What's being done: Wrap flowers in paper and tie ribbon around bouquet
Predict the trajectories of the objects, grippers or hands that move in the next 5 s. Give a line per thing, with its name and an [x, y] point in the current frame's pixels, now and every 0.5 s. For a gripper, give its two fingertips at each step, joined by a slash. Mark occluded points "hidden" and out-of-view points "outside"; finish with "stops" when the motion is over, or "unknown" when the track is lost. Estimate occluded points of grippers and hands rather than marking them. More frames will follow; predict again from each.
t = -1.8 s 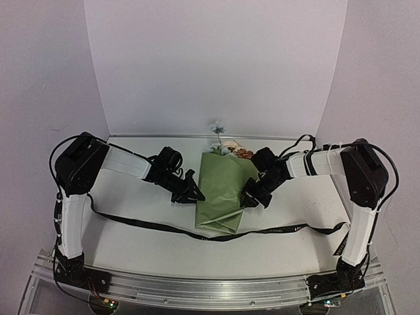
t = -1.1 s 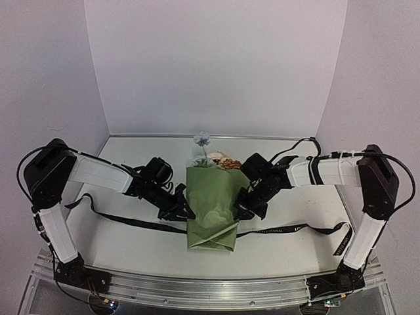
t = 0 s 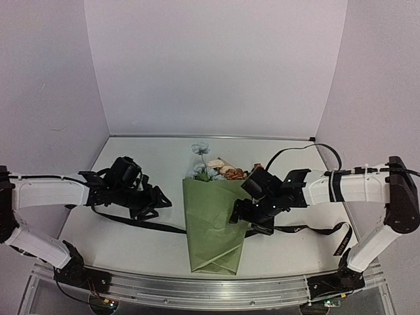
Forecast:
black printed ribbon: [220, 234] [220, 234] [220, 234] [220, 234] [220, 233] [220, 232] [220, 224] [220, 216] [245, 211] [252, 214] [251, 219]
left gripper: [172, 205]/[158, 215] [111, 203]/[93, 228] [99, 211]/[87, 225] [100, 206]/[91, 217] [102, 201]/[94, 209] [103, 197]/[98, 201] [102, 190]/[98, 194] [101, 183]/[98, 186] [184, 166]/[181, 171] [236, 187]/[231, 192] [268, 221]/[262, 228]
right gripper: [231, 222]/[253, 230] [253, 218]/[275, 224] [283, 217]/[301, 225] [289, 220]/[303, 230] [294, 222]/[305, 235] [299, 225]/[307, 239] [298, 217]/[307, 227] [297, 209]/[306, 216] [287, 206]/[295, 212] [279, 201]/[285, 206] [272, 193]/[278, 199]

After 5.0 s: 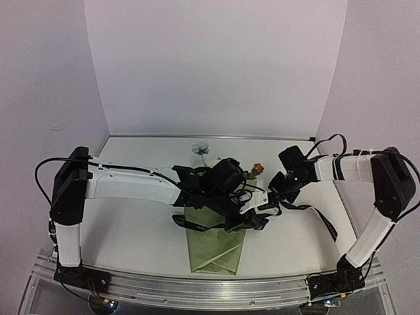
black printed ribbon: [251, 219] [256, 221] [256, 225] [256, 226] [256, 226] [255, 226] [255, 224] stops
left gripper: [268, 221]/[262, 228] [287, 221]/[283, 225] [280, 205]/[276, 210] [259, 190]/[255, 195] [232, 176]/[228, 180] [215, 170]/[211, 174] [204, 170]/[201, 174] [201, 170]/[199, 174] [200, 167]/[198, 171] [200, 163]/[199, 167] [200, 161]/[199, 165]
right gripper: [272, 193]/[278, 199] [269, 184]/[287, 202] [275, 186]/[296, 203] [290, 195]/[309, 210] [310, 208]/[324, 219] [319, 207]/[329, 217] [321, 198]/[327, 206] [317, 195]/[326, 203] [315, 195]/[323, 203] [315, 197]/[319, 204] [308, 198]/[312, 203]

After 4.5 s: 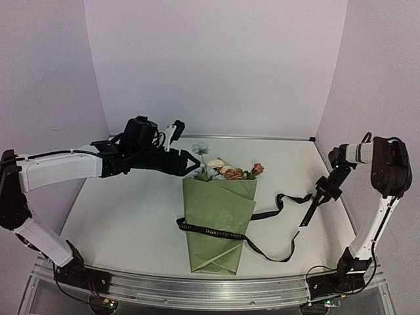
black printed ribbon: [254, 224] [251, 225] [247, 226] [240, 229] [233, 232] [233, 233] [233, 235] [233, 236] [232, 232] [230, 227] [227, 222]
left gripper: [200, 163]/[199, 167] [200, 161]/[199, 165] [199, 164]/[197, 168] [192, 184]/[190, 188] [186, 204]/[184, 208] [191, 214]/[188, 218] [197, 223]/[192, 227] [202, 231]/[196, 236] [204, 219]/[198, 225] [202, 215]/[197, 220] [199, 212]/[195, 217]
right gripper: [315, 197]/[319, 204] [307, 198]/[311, 203] [294, 200]/[298, 203] [257, 203]/[260, 206] [220, 208]/[224, 211] [219, 217]/[223, 220] [219, 225]/[223, 228] [219, 233]/[223, 236] [216, 227]/[220, 231] [213, 219]/[217, 224] [211, 210]/[213, 217]

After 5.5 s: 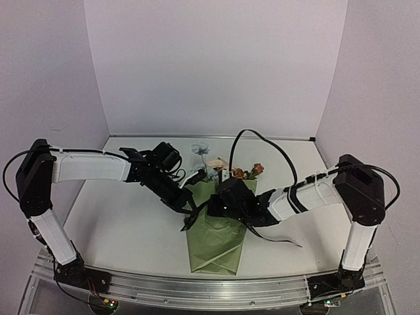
left gripper: [197, 209]/[193, 213] [199, 211]/[194, 217] [201, 212]/[195, 219] [203, 210]/[195, 218] [191, 207]/[180, 215] [169, 209]/[158, 220] [166, 212]/[158, 229] [172, 208]/[166, 227] [179, 208]/[175, 221] [173, 204]/[170, 213] [164, 200]/[162, 204]
right gripper: [208, 203]/[209, 211] [208, 202]/[210, 209] [207, 203]/[210, 210] [206, 206]/[209, 212] [204, 208]/[207, 214] [201, 211]/[204, 216] [198, 213]/[201, 219] [199, 215]/[202, 220] [230, 218]/[233, 223] [242, 224]/[248, 234] [250, 232]/[259, 246]

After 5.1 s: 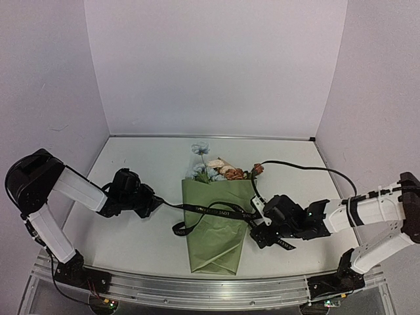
black printed ribbon: [220, 217] [222, 218] [225, 218] [220, 222] [215, 220] [223, 221] [227, 221] [228, 221] [228, 221] [225, 216] [219, 214]
left gripper: [163, 199]/[161, 203] [153, 196]/[151, 199] [142, 192]/[140, 195] [116, 200]/[114, 203] [114, 205]/[112, 210] [139, 210]/[134, 225] [164, 209]/[159, 228] [181, 205]/[180, 222] [182, 207]/[182, 218] [172, 198]/[171, 205] [151, 198]/[149, 202]
right gripper: [251, 233]/[261, 247] [260, 231]/[268, 244] [268, 229]/[276, 241] [286, 228]/[292, 239] [284, 228]/[290, 236] [283, 228]/[289, 236] [282, 229]/[289, 237] [283, 229]/[289, 237] [282, 227]/[289, 235] [283, 226]/[289, 233] [289, 224]/[295, 231]

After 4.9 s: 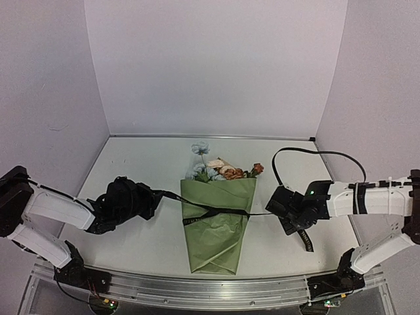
flower bouquet in green paper: [217, 213] [206, 208] [207, 204] [207, 204] [203, 204] [199, 205] [199, 205] [199, 205] [199, 205] [200, 205] [205, 205]
black printed ribbon: [222, 213] [212, 217] [217, 220] [216, 220] [211, 220] [206, 220] [205, 220] [205, 220] [205, 220] [206, 220] [211, 219]
left gripper: [163, 192]/[162, 196] [118, 213]/[117, 217] [109, 208]/[107, 211] [105, 209]/[103, 212] [99, 202]/[98, 206] [94, 189]/[91, 198] [103, 175]/[95, 192] [125, 178]/[114, 190] [145, 191]/[132, 199] [134, 193]/[123, 199] [150, 198]/[143, 201]
right gripper: [283, 224]/[289, 232] [304, 223]/[310, 227] [313, 227]/[320, 232] [317, 227]/[321, 232] [316, 224]/[323, 231] [311, 219]/[325, 227] [298, 212]/[319, 215] [266, 216]/[284, 218] [228, 229]/[237, 236] [230, 229]/[237, 235] [240, 220]/[247, 228]

